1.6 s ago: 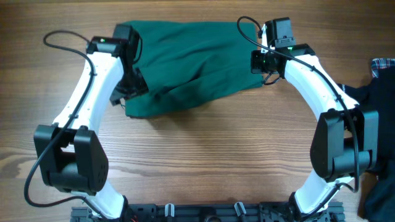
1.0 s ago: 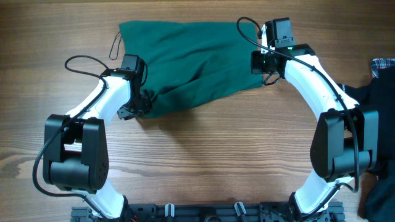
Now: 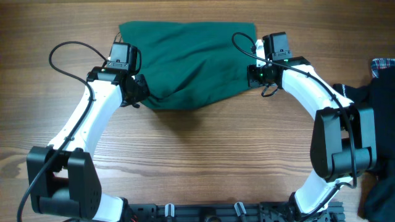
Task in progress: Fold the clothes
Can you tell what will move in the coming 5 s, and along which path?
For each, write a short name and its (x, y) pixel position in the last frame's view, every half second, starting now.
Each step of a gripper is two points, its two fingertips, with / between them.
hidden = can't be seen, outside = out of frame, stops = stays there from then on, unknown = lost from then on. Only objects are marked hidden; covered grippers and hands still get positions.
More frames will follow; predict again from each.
robot's left gripper: (134, 96)/(138, 95) (126, 75)/(126, 75) (130, 67)/(131, 66) (130, 67)/(132, 65) (128, 67)/(133, 65) (128, 68)/(134, 65) (128, 68)/(134, 65) (128, 66)/(134, 63) (123, 67)/(136, 60) (105, 52)/(126, 43) (142, 78)/(142, 78)
robot's right gripper: (253, 77)/(253, 77) (254, 57)/(254, 57) (255, 66)/(255, 66) (233, 94)/(242, 87) (221, 95)/(223, 77) (219, 92)/(223, 79) (225, 77)/(225, 76) (219, 57)/(219, 57) (224, 54)/(227, 51) (227, 64)/(250, 47) (239, 71)/(239, 71)

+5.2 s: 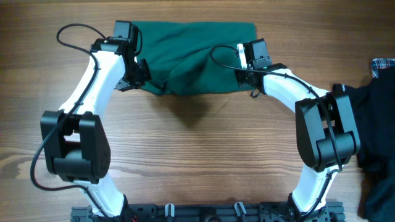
robot's left gripper: (139, 84)/(139, 84) (143, 62)/(147, 60) (118, 72)/(138, 66) (130, 72)/(147, 74) (143, 76)/(148, 76) (128, 87)/(129, 87) (120, 54)/(127, 52) (156, 60)/(156, 60) (150, 72)/(150, 72) (137, 69)/(137, 69) (119, 30)/(127, 27)
robot's right gripper: (246, 73)/(246, 72) (247, 75)/(247, 75) (247, 75)/(247, 75) (247, 75)/(247, 75) (247, 76)/(247, 76) (248, 77)/(248, 77) (247, 77)/(249, 76) (239, 57)/(240, 56) (230, 62)/(230, 62) (256, 61)/(256, 61) (256, 33)/(271, 31)

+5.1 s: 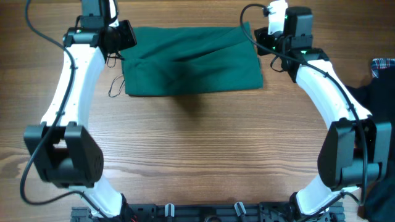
robot's left gripper: (121, 37)/(130, 34) (141, 60)/(150, 58) (141, 60)/(150, 58) (128, 20)/(148, 15) (116, 25)/(135, 17) (130, 33)/(143, 28) (129, 25)/(139, 21) (129, 29)/(141, 24) (126, 30)/(138, 25) (130, 32)/(138, 29) (131, 22)/(131, 22)
robot's right gripper: (256, 32)/(264, 30) (237, 45)/(237, 45) (241, 65)/(241, 65) (239, 30)/(259, 25) (257, 32)/(278, 33) (257, 42)/(278, 43) (252, 43)/(267, 43) (250, 45)/(261, 46) (250, 45)/(261, 46) (254, 46)/(257, 46) (251, 42)/(251, 42)

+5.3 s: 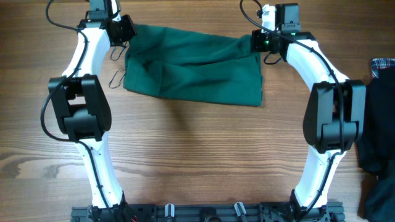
green garment: (192, 66) (192, 69) (193, 72) (193, 72) (194, 71) (193, 71) (191, 75) (191, 81) (196, 79) (200, 78) (200, 78)
robot's left gripper: (131, 31)/(131, 31) (128, 38)/(128, 38) (127, 52)/(127, 52) (127, 51)/(127, 51) (127, 51)/(127, 51) (127, 49)/(127, 49) (127, 51)/(127, 51) (114, 63)/(114, 63) (114, 90)/(128, 82) (104, 71)/(119, 65) (159, 49)/(164, 49)
robot's right gripper: (251, 40)/(251, 40) (255, 51)/(255, 51) (259, 39)/(273, 37) (249, 37)/(260, 38) (251, 40)/(252, 40) (254, 43)/(254, 43) (254, 77)/(254, 77) (254, 90)/(254, 90) (257, 86)/(257, 86) (253, 86)/(273, 82) (238, 57)/(238, 57)

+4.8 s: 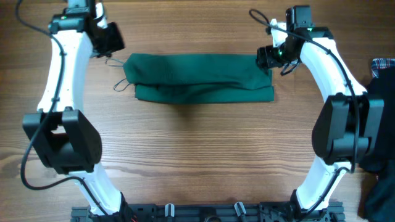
green garment: (200, 78) (200, 78) (200, 78) (200, 78) (200, 78) (199, 78) (196, 78) (194, 77) (197, 77) (201, 77) (163, 76)
robot's left gripper: (112, 48)/(123, 44) (176, 74)/(182, 73) (157, 79)/(164, 78) (150, 61)/(155, 60) (155, 77)/(158, 77) (149, 77)/(151, 76) (125, 30)/(154, 22) (108, 64)/(133, 53) (133, 78)/(156, 71) (143, 77)/(146, 76) (107, 72)/(108, 72)
robot's right gripper: (257, 62)/(277, 58) (224, 82)/(224, 81) (226, 87)/(226, 87) (225, 76)/(225, 76) (225, 70)/(225, 70) (270, 66)/(270, 66) (267, 43)/(296, 40) stops

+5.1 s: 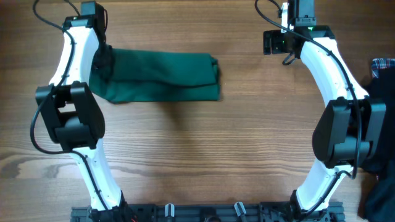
green garment: (154, 76) (155, 73) (157, 70) (157, 70) (156, 69) (151, 65) (147, 60) (162, 68) (173, 77) (179, 81) (181, 82)
robot's left gripper: (96, 68)/(96, 69) (104, 58)/(105, 58) (111, 55)/(112, 55) (112, 55)/(113, 55) (112, 56)/(113, 56) (109, 46)/(110, 46) (108, 33)/(109, 33) (137, 41)/(138, 41) (171, 66)/(172, 66) (174, 76)/(197, 84) (184, 58)/(184, 58)
robot's right gripper: (267, 43)/(297, 40) (260, 33)/(289, 30) (206, 47)/(206, 47) (152, 72)/(152, 71) (146, 52)/(146, 52) (141, 80)/(141, 80) (140, 70)/(140, 70) (197, 47)/(197, 47) (211, 53)/(211, 53) (219, 53)/(220, 53) (228, 58)/(228, 58)

